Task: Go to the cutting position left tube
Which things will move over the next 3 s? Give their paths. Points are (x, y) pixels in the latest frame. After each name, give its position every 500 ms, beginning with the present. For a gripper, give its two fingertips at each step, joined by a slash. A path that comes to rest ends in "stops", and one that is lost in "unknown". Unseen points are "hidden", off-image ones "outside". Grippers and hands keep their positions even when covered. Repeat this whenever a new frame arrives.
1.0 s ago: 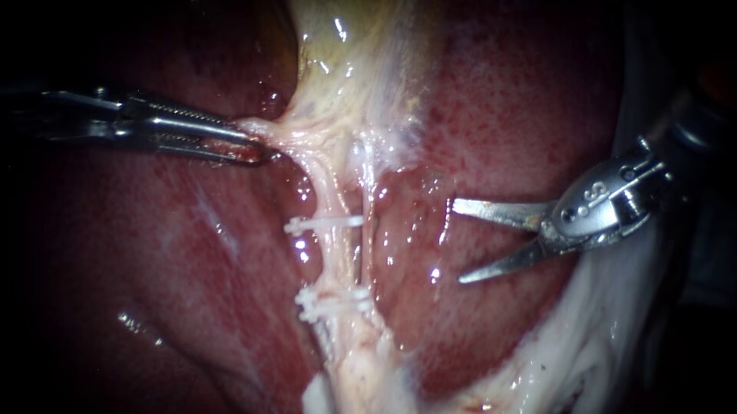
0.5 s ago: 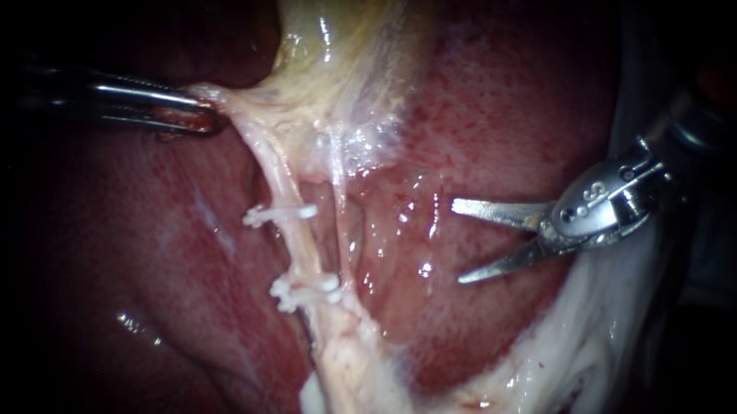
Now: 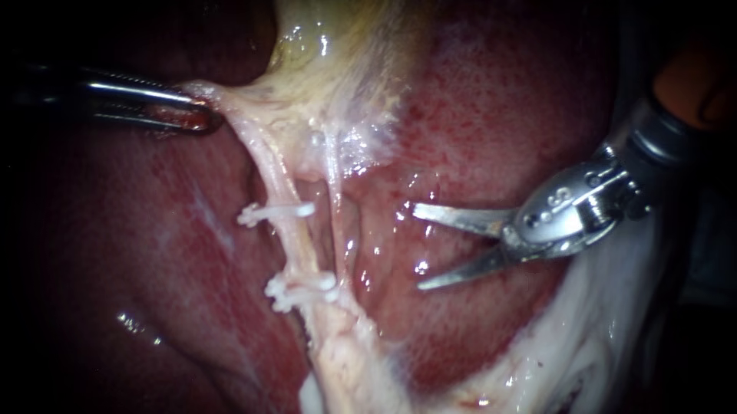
left gripper: (220, 107)/(214, 123) (226, 112)/(220, 128) (228, 112)/(222, 128) (230, 113)/(224, 129) stops
right gripper: (415, 210)/(418, 286) (341, 222)/(334, 291) (315, 229)/(311, 295) (288, 236)/(289, 298) (263, 241)/(266, 300) (241, 236)/(243, 294) (223, 232)/(225, 289)

